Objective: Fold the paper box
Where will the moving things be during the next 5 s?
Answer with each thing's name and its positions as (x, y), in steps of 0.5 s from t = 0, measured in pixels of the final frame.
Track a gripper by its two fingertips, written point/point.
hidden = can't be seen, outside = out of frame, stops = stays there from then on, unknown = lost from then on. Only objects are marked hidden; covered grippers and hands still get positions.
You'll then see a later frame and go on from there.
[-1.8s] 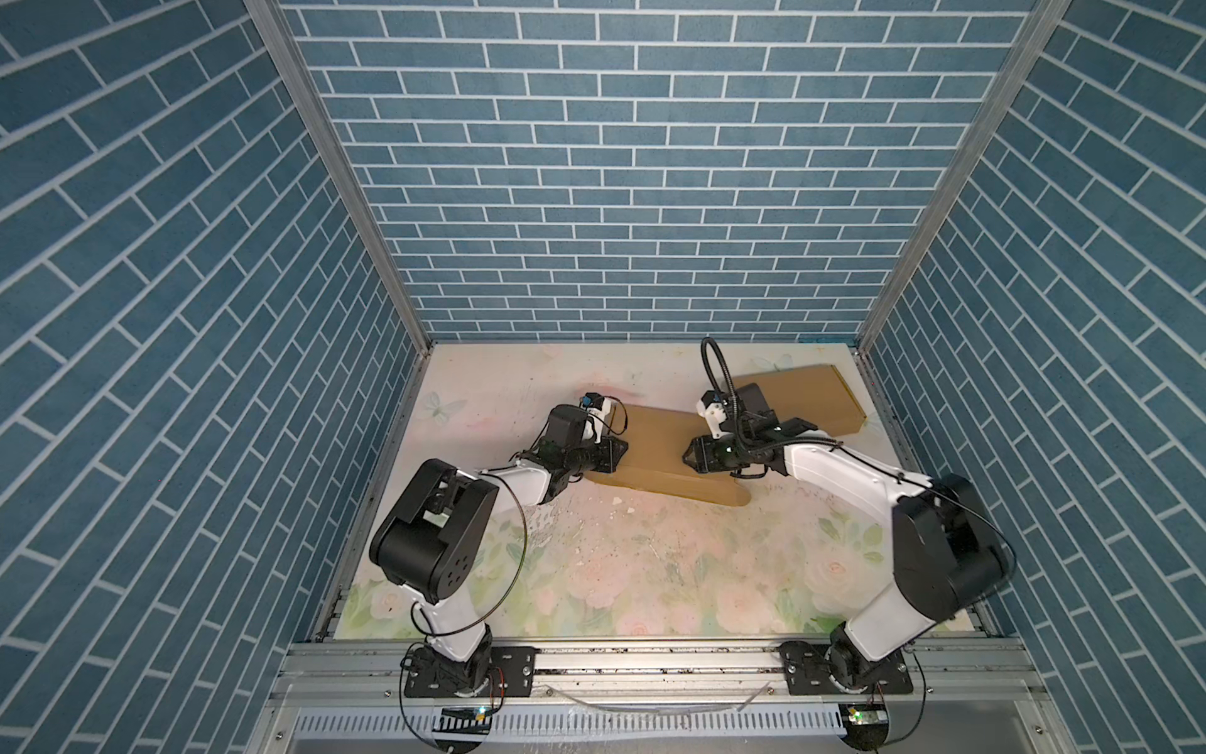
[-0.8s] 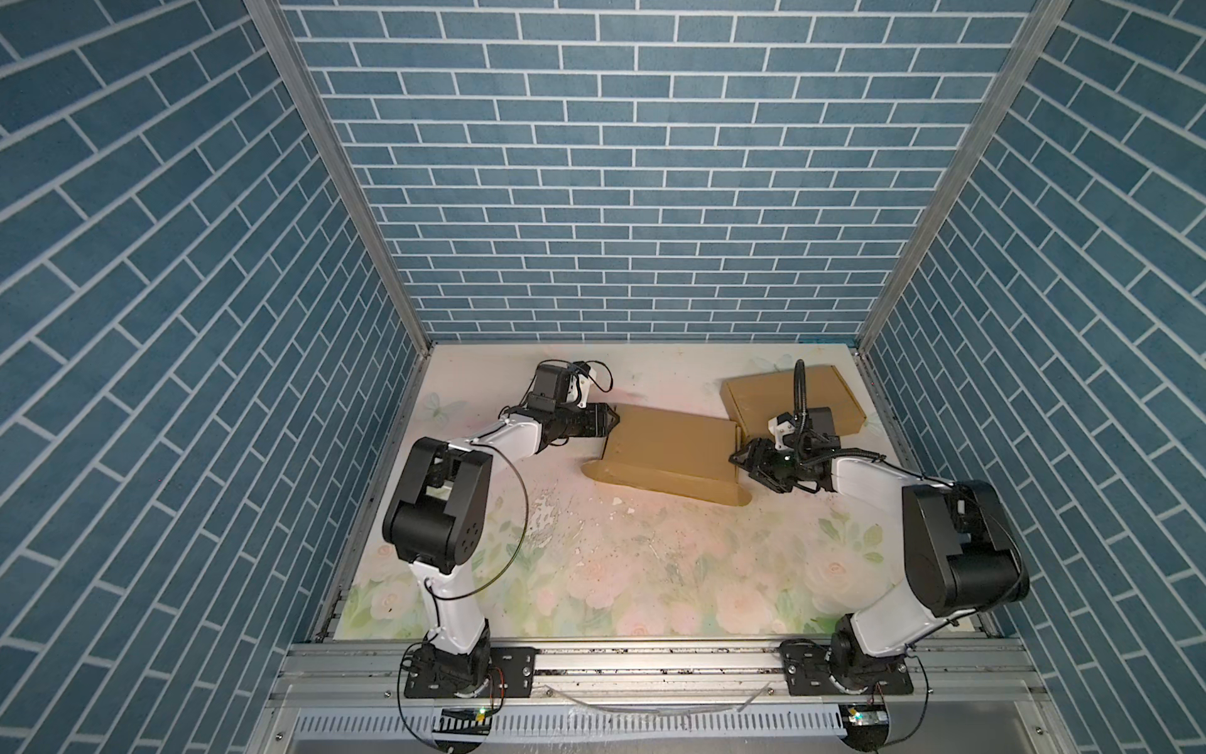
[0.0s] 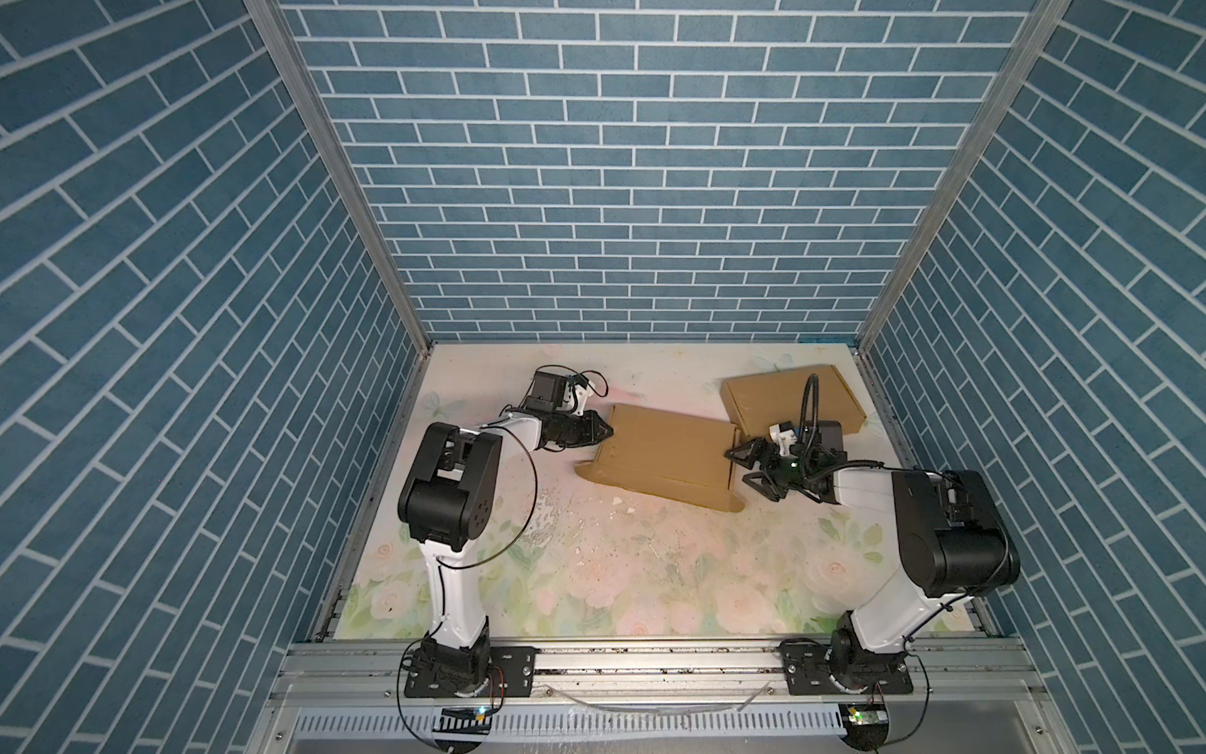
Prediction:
brown cardboard box: (665, 456) (662, 447) (658, 439) (656, 435) (656, 440) (647, 444) (644, 451) (642, 452) (638, 462) stops
robot's left gripper: (605, 433)/(610, 432) (596, 431)/(601, 429) (578, 434)/(595, 428) (494, 367)/(536, 367) (596, 399)/(623, 432) (624, 440)/(634, 481) (623, 451)/(629, 491) (627, 449)/(629, 476) (618, 457)/(623, 483) (617, 464)/(621, 487) (623, 451)/(627, 472)
robot's right gripper: (726, 454)/(742, 478) (708, 456)/(722, 479) (698, 445)/(703, 461) (702, 434)/(703, 453) (699, 438)/(700, 459) (696, 443)/(698, 465) (696, 446)/(698, 468) (696, 445)/(697, 468) (728, 427)/(725, 458) (749, 433)/(761, 447) (709, 448)/(727, 454)

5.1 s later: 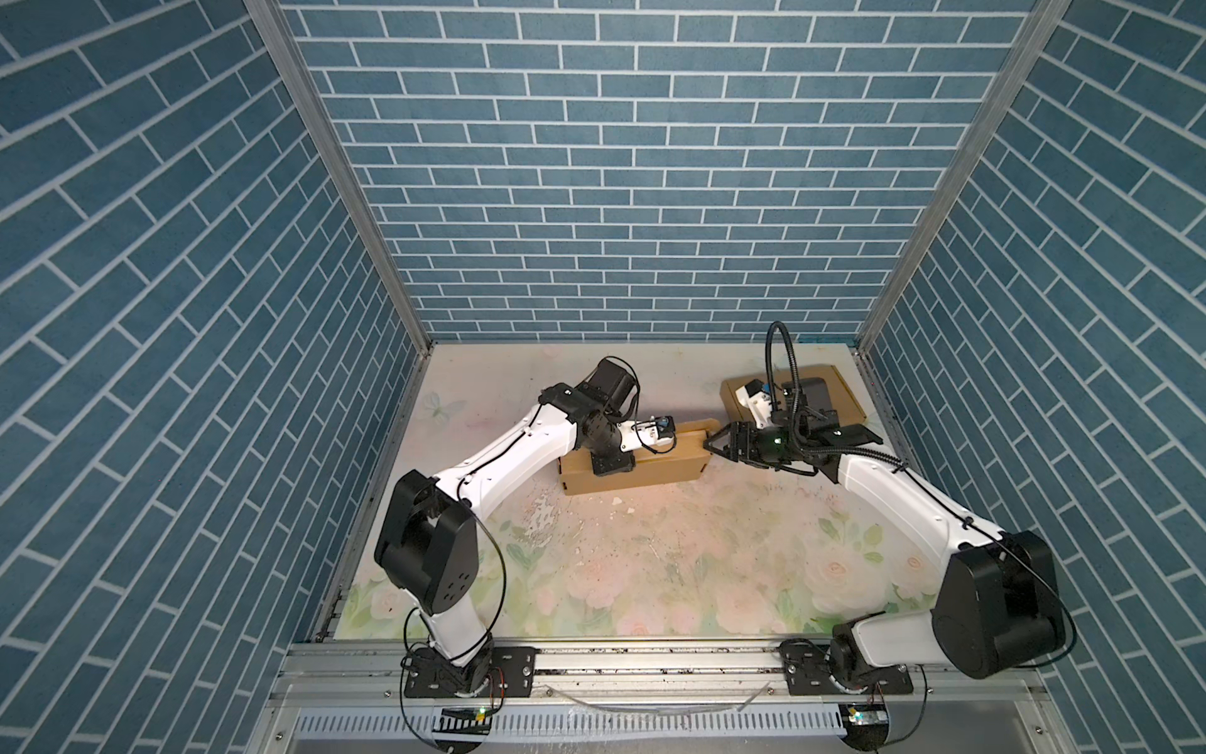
robot's right gripper: (705, 445)/(722, 450) (700, 438)/(710, 440) (728, 425)/(751, 418) (715, 427)/(728, 417) (718, 418)/(719, 418) (712, 418)/(712, 418) stops

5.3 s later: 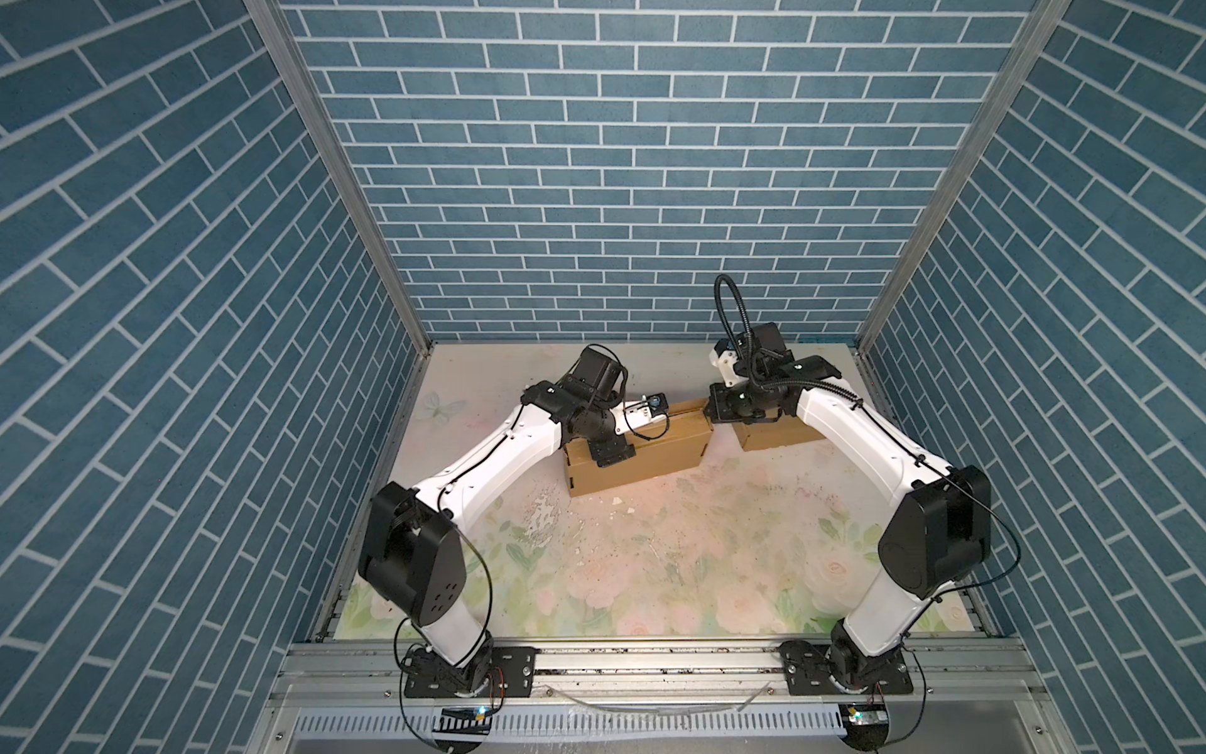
robot's left gripper: (621, 418)/(632, 453) (578, 398)/(599, 420) (542, 430)/(560, 440) (552, 435)/(559, 440) (560, 438)/(561, 438) (566, 441)/(568, 442) stops
robot's right gripper: (707, 412)/(707, 412) (707, 412)/(708, 412) (707, 412)/(708, 412) (707, 412)/(707, 412) (706, 411)/(707, 411) (704, 408)/(704, 408) (703, 408)/(703, 408) (701, 407)/(701, 407) (704, 409)/(709, 411) (708, 410)/(730, 399) (662, 446)/(666, 401)

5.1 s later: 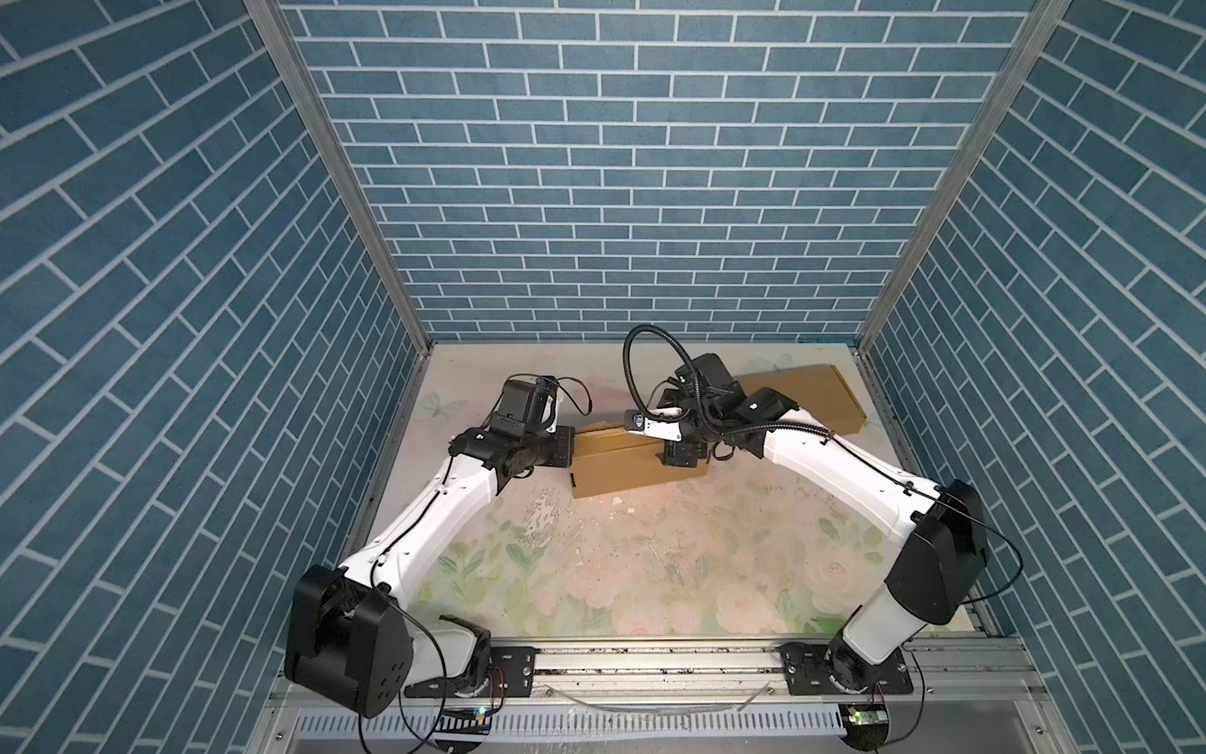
robot's right gripper: (659, 453)/(659, 409) (645, 445)/(644, 408) (644, 448)/(644, 430) (642, 446)/(642, 427) (639, 447)/(640, 429) (636, 450)/(637, 431) (643, 443)/(655, 416) (714, 395)/(731, 399) (709, 423)/(716, 425) (709, 421)/(721, 423) (633, 415)/(636, 414)

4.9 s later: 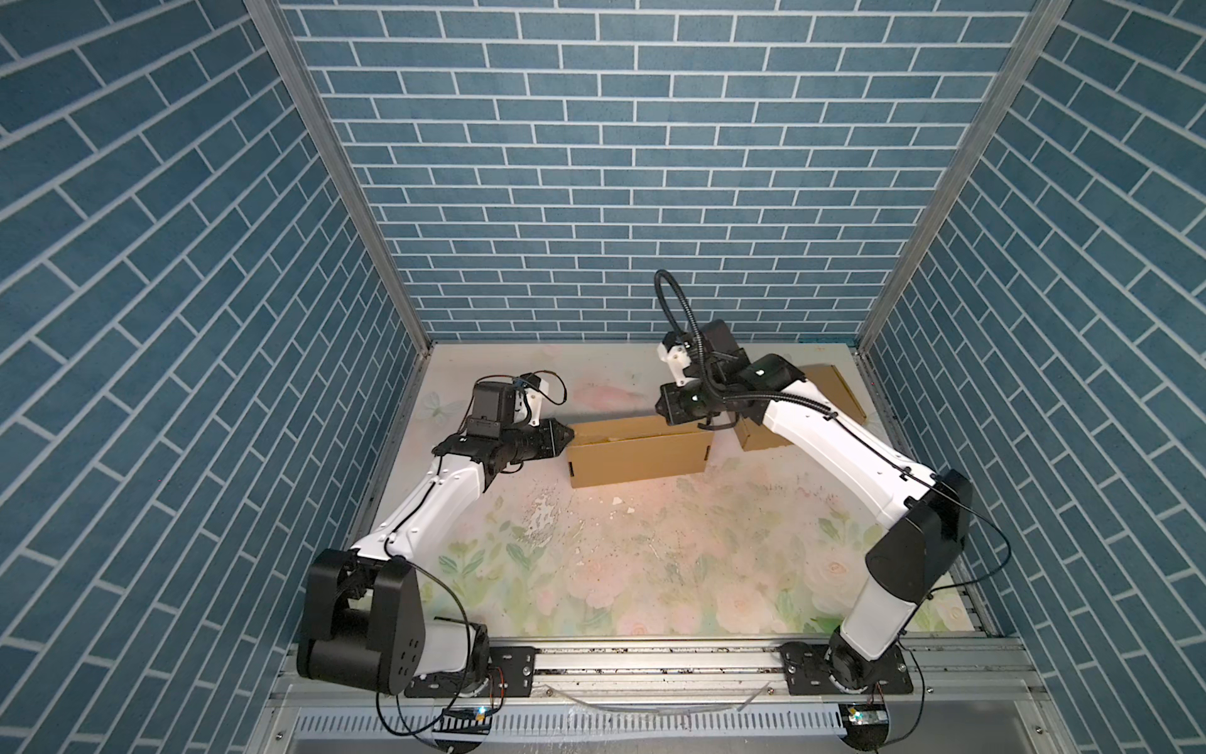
brown cardboard box: (639, 449) (639, 449) (639, 449) (643, 452) (652, 460) (656, 488) (650, 498) (635, 449) (635, 434) stops
robot's left gripper: (566, 437)/(572, 436) (566, 437)/(572, 436) (566, 437)/(572, 436) (565, 438)/(573, 437) (575, 453)/(588, 454) (559, 474)/(586, 476) (575, 511)/(600, 508) (567, 447)/(591, 441) (535, 432)/(563, 424) (471, 458)/(506, 453) (463, 470)/(501, 466)
robot's right gripper: (659, 407)/(664, 407) (604, 437)/(605, 437) (603, 439)/(603, 438) (644, 398)/(655, 398) (728, 422)/(751, 423) (720, 450)/(751, 460) (694, 488)/(717, 501) (672, 415)/(691, 427) (695, 414)/(721, 423) (805, 441)/(843, 452) (832, 450)/(870, 463)

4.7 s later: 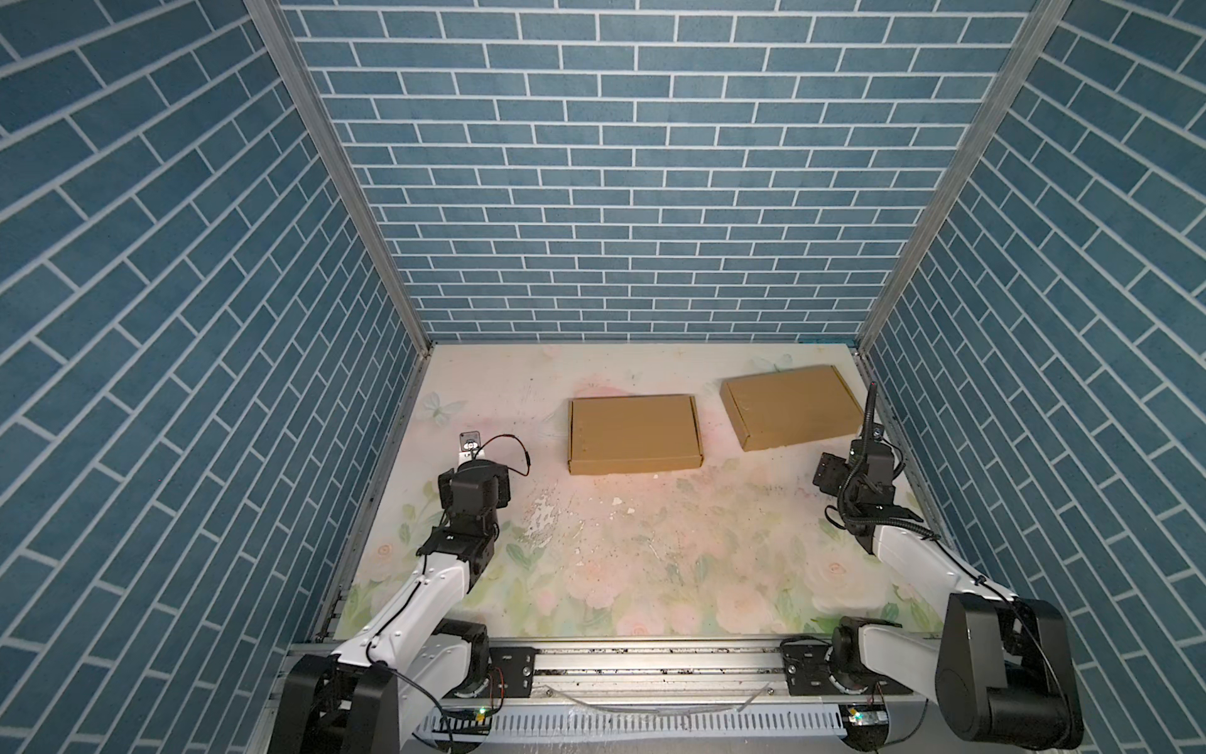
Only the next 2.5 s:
robot's left gripper: (455, 470)/(492, 465) (468, 454)/(507, 452) (468, 451)/(513, 449) (457, 444)/(504, 439) stops

